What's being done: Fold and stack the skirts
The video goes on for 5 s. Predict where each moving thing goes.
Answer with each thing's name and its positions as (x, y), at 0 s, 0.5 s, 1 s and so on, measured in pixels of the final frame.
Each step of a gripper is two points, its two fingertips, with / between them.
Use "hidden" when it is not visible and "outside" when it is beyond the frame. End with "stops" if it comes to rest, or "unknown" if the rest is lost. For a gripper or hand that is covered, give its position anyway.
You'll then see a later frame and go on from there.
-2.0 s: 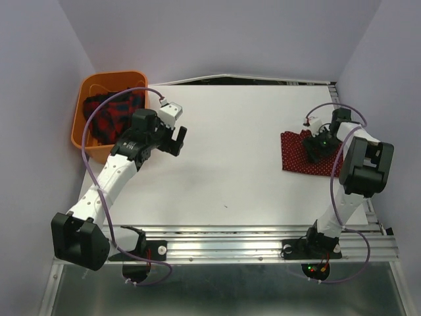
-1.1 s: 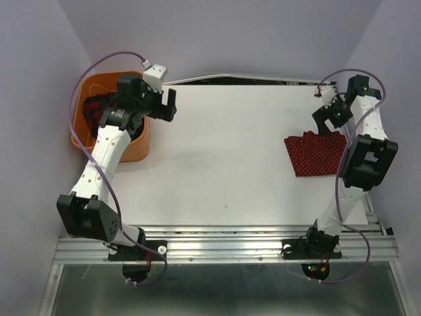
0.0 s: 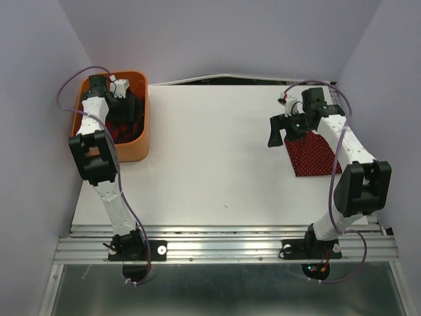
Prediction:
red and navy plaid skirt: (116, 118) (123, 80) (130, 41) (203, 128) (203, 145) (203, 143) (203, 143) (202, 139) (202, 132) (206, 128) (214, 117)
robot's left gripper: (122, 121)/(137, 121) (123, 96)/(123, 96) (114, 6)/(114, 6) (191, 100)/(191, 100) (199, 120)/(200, 120) (178, 105)/(193, 112) (161, 143)/(176, 157) (143, 144)/(160, 155) (167, 167)/(172, 187) (191, 166)/(189, 184) (192, 140)/(192, 140)
robot's right gripper: (268, 145)/(284, 139) (266, 146)/(281, 142) (265, 144)/(279, 141) (264, 145)/(279, 142) (263, 152)/(277, 148) (249, 170)/(260, 161) (226, 183)/(235, 165) (224, 161)/(224, 161) (230, 125)/(230, 125) (235, 127)/(235, 127) (258, 114)/(258, 114)

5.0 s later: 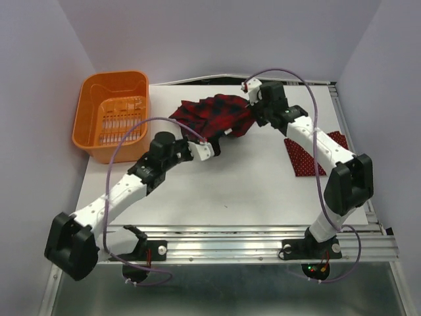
red and navy plaid skirt: (214, 117) (205, 145) (225, 180) (222, 180) (222, 179) (222, 178) (222, 178) (222, 178) (221, 176) (219, 170) (217, 146)
robot's left gripper: (192, 140)/(192, 140) (178, 123)/(178, 123) (191, 136)/(191, 136) (175, 138)/(179, 146) (190, 132)/(194, 147) (193, 105)/(205, 115) (204, 127)/(220, 140) (203, 131)/(221, 144) (181, 129)/(197, 138) (162, 119)/(174, 125) (170, 96)/(170, 96)
robot's right gripper: (258, 114)/(258, 114) (262, 111)/(262, 111) (257, 150)/(257, 150) (254, 152)/(258, 144) (254, 145)/(263, 137) (253, 155)/(263, 152) (262, 149)/(272, 143) (258, 153)/(264, 145) (261, 149)/(261, 149) (267, 139)/(267, 139) (277, 114)/(277, 114)

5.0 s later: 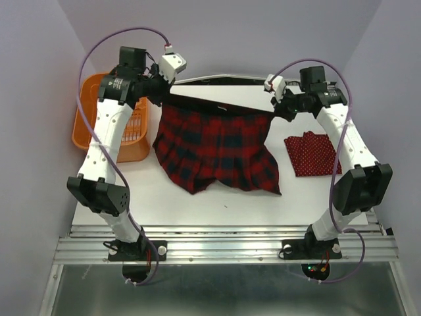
red and navy plaid skirt: (216, 145) (226, 150) (222, 151) (218, 152) (217, 152) (217, 151) (217, 149) (219, 139) (222, 128) (221, 143) (224, 152)
robot's left gripper: (170, 96)/(170, 96) (183, 157)/(183, 157) (184, 150)/(184, 150) (179, 135)/(187, 146) (160, 161)/(161, 180) (173, 175)/(168, 191) (185, 173)/(181, 185) (176, 130)/(177, 131) (165, 88)/(166, 89) (173, 145)/(174, 146) (173, 143)/(178, 157)
robot's right gripper: (277, 114)/(277, 114) (282, 140)/(282, 138) (286, 159)/(291, 139) (277, 158)/(277, 136) (264, 159)/(261, 150) (262, 148)/(262, 148) (264, 148)/(264, 147) (269, 124)/(269, 124) (277, 80)/(278, 80) (277, 136)/(277, 136) (271, 161)/(271, 160)

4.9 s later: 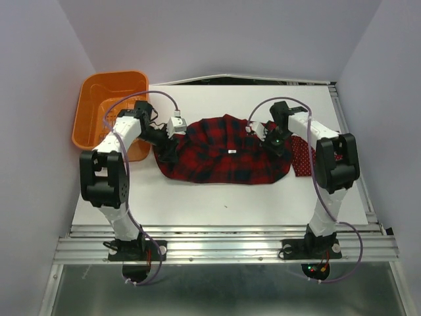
red and navy plaid skirt: (224, 152) (224, 152) (224, 152) (224, 151) (223, 145) (223, 142) (229, 154) (225, 151) (224, 131) (221, 139) (228, 179)
robot's left gripper: (176, 150)/(179, 160) (176, 142)/(183, 159) (192, 141)/(200, 156) (194, 152)/(194, 152) (179, 129)/(179, 129) (169, 96)/(169, 96) (157, 109)/(157, 109) (179, 105)/(179, 105) (156, 83)/(156, 83) (153, 108)/(153, 108) (156, 148)/(156, 148)
robot's right gripper: (270, 159)/(270, 159) (271, 160)/(272, 160) (272, 160)/(272, 159) (273, 158)/(273, 157) (272, 151)/(272, 151) (279, 100)/(280, 99) (306, 102)/(307, 101) (276, 102)/(276, 102) (292, 79)/(293, 79) (300, 88)/(300, 87) (311, 139)/(311, 138)

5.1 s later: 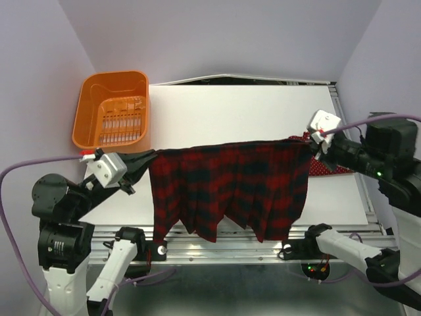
red and navy plaid skirt: (230, 188) (216, 165) (212, 163) (213, 164) (216, 169) (226, 163) (230, 160) (223, 162) (224, 161) (222, 155) (212, 157)
robot's left gripper: (157, 148)/(157, 148) (165, 111)/(171, 115) (153, 93)/(166, 100) (174, 138)/(183, 143) (183, 155)/(191, 158) (204, 139)/(211, 143) (196, 121)/(203, 126) (180, 143)/(188, 147) (186, 145)/(191, 147) (190, 124)/(196, 127) (176, 113)/(184, 116)
robot's right gripper: (305, 140)/(306, 139) (273, 129)/(282, 111) (269, 122)/(277, 109) (274, 169)/(277, 164) (265, 202)/(266, 197) (270, 147)/(272, 143) (269, 196)/(271, 193) (234, 196)/(235, 192) (262, 161)/(264, 156) (260, 183)/(262, 180) (229, 188)/(231, 185)

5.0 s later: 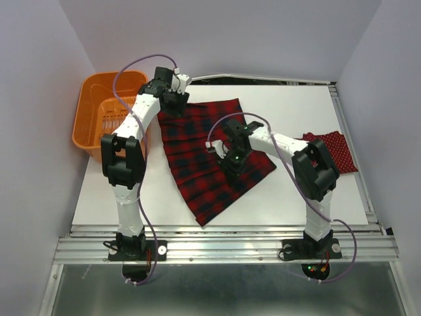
red and navy plaid skirt: (211, 157) (212, 157) (220, 172) (219, 174) (219, 174) (219, 174) (219, 174) (219, 174) (220, 173) (218, 168) (214, 159)
robot's left gripper: (176, 115)/(184, 118) (179, 130)/(190, 135) (186, 135)/(196, 141) (190, 163)/(195, 168) (188, 123)/(200, 135) (179, 92)/(193, 102) (177, 114)/(188, 123) (178, 121)/(185, 126) (179, 121)/(185, 127) (183, 123)/(183, 123) (185, 101)/(185, 101)
robot's right gripper: (229, 186)/(231, 183) (251, 176)/(252, 174) (251, 206)/(252, 204) (246, 161)/(247, 160) (246, 122)/(258, 114) (245, 125)/(257, 118) (248, 130)/(254, 125) (248, 130)/(259, 121) (246, 126)/(256, 119) (248, 124)/(248, 124) (251, 115)/(251, 115)

